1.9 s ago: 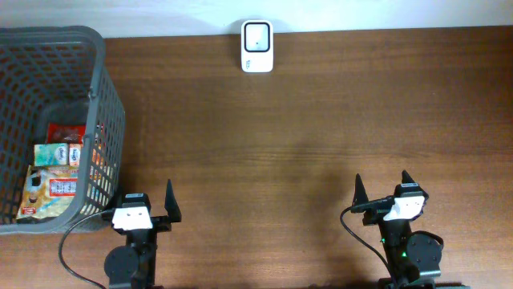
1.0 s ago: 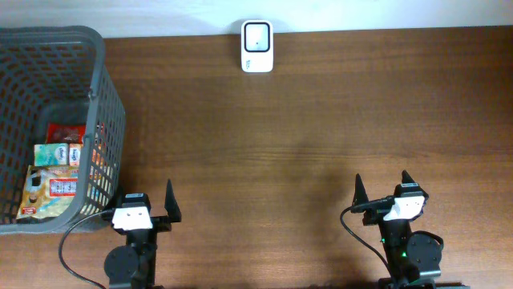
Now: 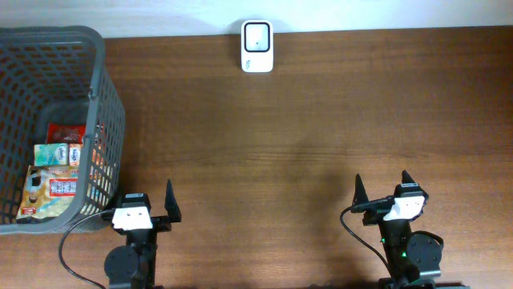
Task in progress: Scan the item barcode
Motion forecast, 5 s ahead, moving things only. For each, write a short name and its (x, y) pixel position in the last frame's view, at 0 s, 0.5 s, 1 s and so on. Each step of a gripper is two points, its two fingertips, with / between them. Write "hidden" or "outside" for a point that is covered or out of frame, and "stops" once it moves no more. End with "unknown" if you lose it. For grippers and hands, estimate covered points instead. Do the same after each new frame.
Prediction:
grey plastic basket: (56, 128) (56, 128) (56, 128) (56, 128) (56, 128) (56, 128) (54, 128) (49, 127) (45, 127) stops
orange tissue pack: (83, 155) (83, 155) (83, 155) (83, 155) hidden hidden hidden hidden hidden (69, 153) (71, 153)
yellow printed packet: (54, 192) (54, 192) (54, 192) (54, 192) hidden hidden hidden hidden hidden (38, 190) hidden
robot's left gripper: (123, 185)/(167, 182) (134, 180)/(178, 182) (147, 172)/(198, 195) (144, 142)/(194, 166) (146, 131)/(190, 144) (145, 140)/(188, 141) (133, 135)/(176, 132) (96, 123)/(141, 107) (42, 103)/(52, 97) (55, 119)/(55, 119) (21, 105)/(21, 105)

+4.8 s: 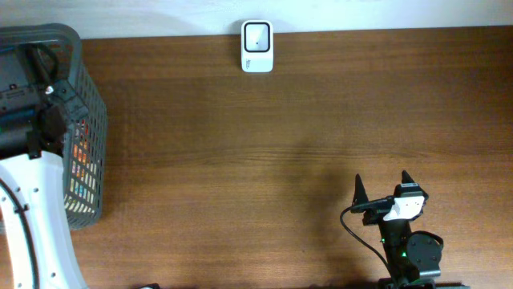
grey plastic basket: (42, 126) (47, 126) (55, 126) (66, 124) stops
orange tissue pack: (69, 153) (74, 153) (83, 152) (96, 151) (101, 153) (102, 153) (102, 153) (102, 153) (95, 148) (110, 99) (179, 89)
teal tissue pack: hidden hidden (50, 151) (66, 149) hidden (69, 153) stops
yellow printed packet: hidden hidden (53, 189) (64, 186) (71, 190) stops
red Hacks candy bag: hidden hidden (72, 133) (84, 131) (88, 134) stops
robot's left gripper: (54, 106)/(54, 106) (61, 107)/(61, 107) (98, 103)/(98, 103) (63, 158)/(63, 158) (98, 159)/(98, 159) (59, 143)/(85, 121) (48, 152)/(81, 125) (80, 155)/(101, 139) (99, 153)/(100, 152) (43, 70)/(45, 69) (207, 53)/(208, 53)

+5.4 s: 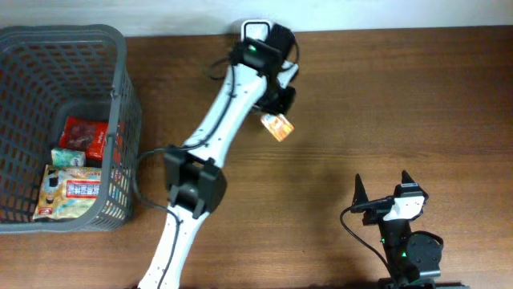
teal tissue pack: (68, 157) (68, 157) (68, 157) (68, 157) (68, 157) hidden (93, 63) hidden (259, 144) stops
robot's left gripper: (279, 111)/(280, 111) (259, 69)/(295, 82) (10, 78)/(62, 58) (54, 151)/(80, 133) (62, 160)/(84, 144) (75, 155)/(75, 155) (151, 79)/(151, 79) (259, 126)/(259, 126) (198, 61)/(242, 66) (21, 121)/(64, 89) (77, 186)/(96, 154)

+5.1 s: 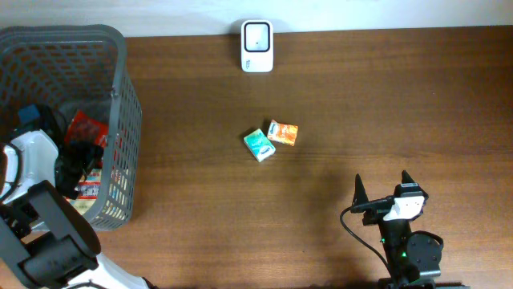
orange tissue pack: (282, 133) (282, 133) (282, 133) (286, 132) (293, 130) (299, 128) stops
teal tissue pack: (259, 144) (259, 144) (259, 144) (264, 146) (273, 149) (281, 149) stops
yellow printed packet: (71, 193) (48, 135) (163, 80) (249, 97) (248, 145) (252, 142) stops
red Hacks candy bag: (88, 136) (87, 137) (86, 137) (86, 137) (86, 137) (86, 137) (86, 137) (87, 139) (92, 135) (145, 117) (210, 96)
robot's left gripper: (81, 193)/(99, 162) (56, 141)/(56, 141) (143, 44)/(143, 44) (233, 111)/(233, 111) (254, 138)/(255, 138) (188, 50)/(230, 45) (28, 90)/(69, 61) (74, 150)/(90, 133) (88, 148)/(93, 142) (92, 143)/(92, 142) (18, 87)/(18, 87)

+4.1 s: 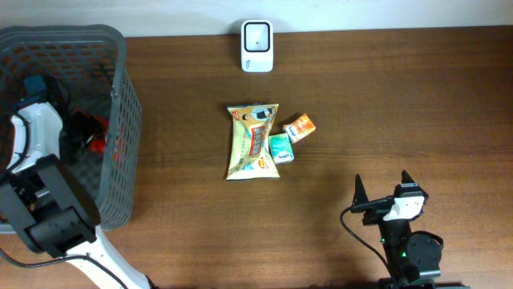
red Hacks candy bag: (93, 134) (158, 113) (223, 92) (282, 84) (314, 128) (325, 142) stops
robot's left gripper: (80, 158)/(100, 136) (91, 143)/(91, 143) (26, 74)/(26, 74) (295, 93)/(295, 93) (310, 122)/(326, 129) (157, 56)/(207, 53) outside/(28, 94) stops
robot's right gripper: (359, 176)/(401, 172) (359, 176)/(401, 172) (359, 176)/(401, 172) (359, 176)/(401, 172) (359, 176)/(401, 172) (359, 176)/(401, 172) (359, 176)/(401, 172) (339, 189)/(376, 164) (361, 151)/(408, 137) (329, 133)/(351, 142) (308, 143)/(330, 147)

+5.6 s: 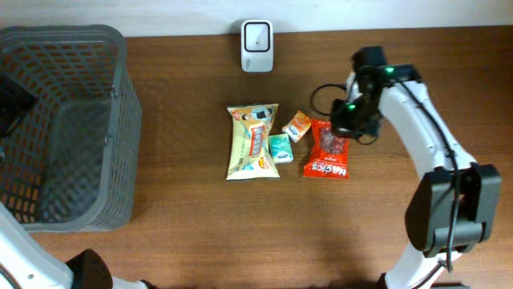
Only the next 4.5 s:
red Hacks candy bag: (328, 149) (328, 149) (324, 129) (326, 138) (329, 148) (325, 151) stops
robot's right gripper: (332, 133)/(335, 134) (304, 149)/(337, 148) (324, 149)/(325, 149) (326, 136)/(327, 138) (355, 143)/(377, 157) (318, 147)/(340, 146) (326, 137)/(327, 137) (327, 130)/(366, 133) (320, 158)/(356, 159) (300, 166)/(334, 157)

